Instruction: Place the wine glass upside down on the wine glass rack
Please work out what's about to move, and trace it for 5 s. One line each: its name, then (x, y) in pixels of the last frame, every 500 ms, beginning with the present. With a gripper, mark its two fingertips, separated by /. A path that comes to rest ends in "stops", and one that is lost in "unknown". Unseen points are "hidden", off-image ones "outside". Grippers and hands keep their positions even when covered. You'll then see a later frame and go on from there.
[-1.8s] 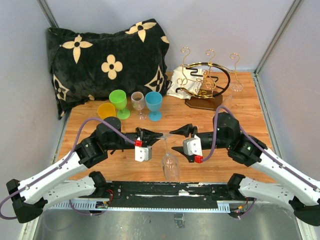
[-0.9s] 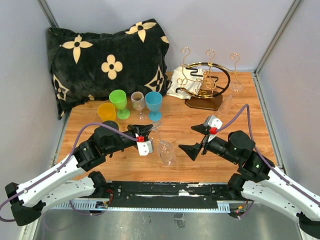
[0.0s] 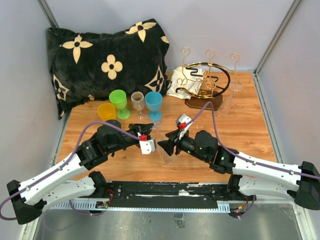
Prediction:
clear wine glass: (163, 146) (163, 146) (163, 145) (166, 143) (180, 139) (195, 126) (198, 119) (199, 117) (201, 106) (202, 97) (203, 93)
robot's left gripper: (154, 125)/(154, 126) (154, 126)/(154, 128) (153, 126)/(153, 127) (150, 119)/(154, 134) (143, 114)/(153, 134) (144, 117)/(159, 130) (147, 127)/(163, 135) (144, 130)/(161, 137) (142, 130)/(159, 135) (140, 123)/(158, 129) (140, 123)/(157, 130)
robot's right gripper: (158, 142)/(165, 135) (158, 139)/(161, 135) (158, 137)/(158, 136) (161, 135)/(161, 134) (179, 134)/(180, 134) (194, 120)/(194, 120) (198, 113)/(198, 113) (199, 111)/(199, 111) (200, 98)/(200, 98) (202, 91)/(202, 90) (203, 86)/(204, 86)

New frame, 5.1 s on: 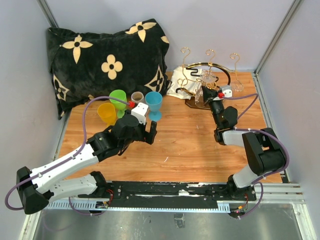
clear wine glass: (203, 91) (207, 91) (210, 95) (208, 96) stops
robot's left gripper: (139, 123)/(156, 131) (139, 123)/(156, 131) (138, 123)/(155, 131) (136, 126)/(154, 131) (136, 127)/(154, 130) (133, 124)/(151, 126) (130, 124)/(148, 126) (127, 122)/(146, 125) (126, 116)/(145, 120) (126, 97)/(145, 98) (128, 94)/(146, 96)
robot's right gripper: (204, 85)/(205, 85) (209, 84)/(210, 84) (214, 88)/(214, 88) (207, 90)/(208, 90) (206, 90)/(207, 89) (205, 91)/(208, 90) (202, 93)/(212, 90) (202, 100)/(218, 96) (202, 119)/(219, 114) (201, 132)/(216, 127) (199, 133)/(214, 128)

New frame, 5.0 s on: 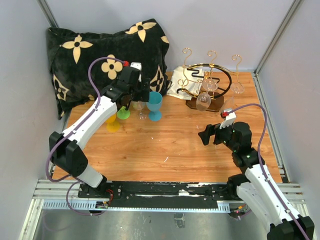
clear wine glass: (139, 104) (139, 104) (139, 104) (139, 104) (139, 105) (140, 110) (146, 121) (155, 126) (164, 126) (167, 123) (167, 122)
robot's left gripper: (128, 94)/(146, 95) (129, 94)/(143, 95) (130, 94)/(143, 95) (130, 97)/(144, 98) (131, 100)/(143, 101) (129, 106)/(141, 108) (140, 120)/(152, 125) (149, 123)/(161, 128) (154, 121)/(166, 126) (158, 118)/(169, 123) (156, 118)/(168, 123)
robot's right gripper: (199, 133)/(214, 128) (199, 133)/(214, 128) (198, 134)/(212, 129) (196, 135)/(210, 130) (196, 135)/(210, 130) (198, 135)/(212, 130) (192, 137)/(206, 133) (184, 138)/(196, 141) (181, 134)/(187, 138) (178, 132)/(181, 135) (177, 133)/(177, 133)

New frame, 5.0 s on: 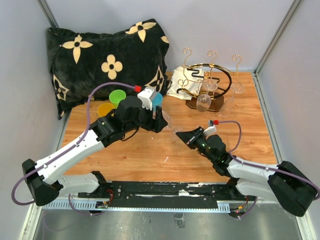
clear wine glass: (167, 122) (172, 125) (176, 130) (171, 139) (165, 147) (160, 155) (162, 168) (163, 171) (163, 170) (161, 170) (158, 169)
robot's left gripper: (156, 118)/(167, 123) (152, 117)/(168, 123) (148, 117)/(164, 124) (143, 118)/(159, 125) (139, 117)/(155, 126) (141, 114)/(156, 126) (141, 113)/(154, 130) (148, 127)/(152, 145) (156, 134)/(156, 148) (159, 138)/(158, 148) (160, 142)/(159, 148)
robot's right gripper: (177, 133)/(177, 133) (180, 131)/(181, 131) (195, 136)/(196, 136) (198, 136)/(199, 136) (184, 139)/(184, 139) (174, 139)/(175, 138) (171, 148)/(171, 148) (170, 151)/(170, 151) (169, 150)/(169, 150) (168, 151)/(168, 150) (164, 149)/(164, 148)

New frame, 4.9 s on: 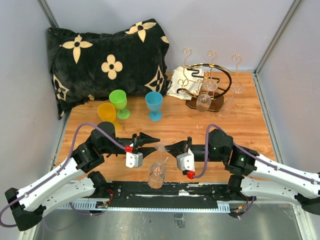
clear wine glass: (158, 169) (161, 169) (164, 160) (165, 154) (164, 153) (164, 159) (163, 165) (162, 167) (162, 164) (169, 157) (174, 146)
robot's left gripper: (160, 141)/(159, 149) (159, 144)/(159, 146) (156, 140)/(156, 141) (153, 133)/(153, 134) (153, 133)/(153, 133) (157, 139)/(157, 139) (159, 143)/(158, 144) (158, 144)/(158, 145) (158, 140)/(157, 145) (150, 120)/(156, 142) (148, 120)/(159, 139)
robot's right gripper: (164, 149)/(164, 148) (163, 149)/(163, 146) (172, 146)/(174, 134) (173, 150)/(181, 134) (168, 143)/(177, 132) (172, 147)/(176, 131) (165, 150)/(163, 139) (163, 149)/(162, 145) (162, 145)/(161, 145) (173, 140)/(173, 140) (182, 131)/(182, 130)

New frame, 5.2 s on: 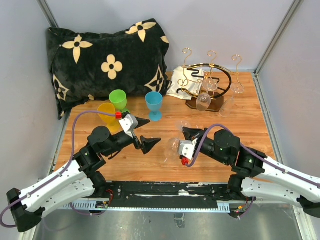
clear wine glass: (175, 143) (170, 140) (164, 139) (161, 139) (159, 138) (158, 137) (159, 136) (163, 132) (169, 123) (171, 106) (174, 103)
robot's left gripper: (150, 121)/(161, 138) (154, 124)/(164, 137) (158, 124)/(167, 136) (161, 126)/(168, 135) (164, 124)/(169, 130) (168, 128)/(168, 129) (166, 128)/(166, 128) (171, 123)/(172, 124) (175, 111)/(175, 112) (175, 96)/(176, 97) (176, 95)/(177, 96)
robot's right gripper: (182, 128)/(183, 128) (178, 124)/(178, 124) (173, 124)/(174, 123) (171, 123)/(172, 123) (171, 122)/(172, 122) (171, 122)/(171, 122) (174, 127)/(181, 115) (187, 144)/(199, 124) (189, 149)/(201, 130) stops

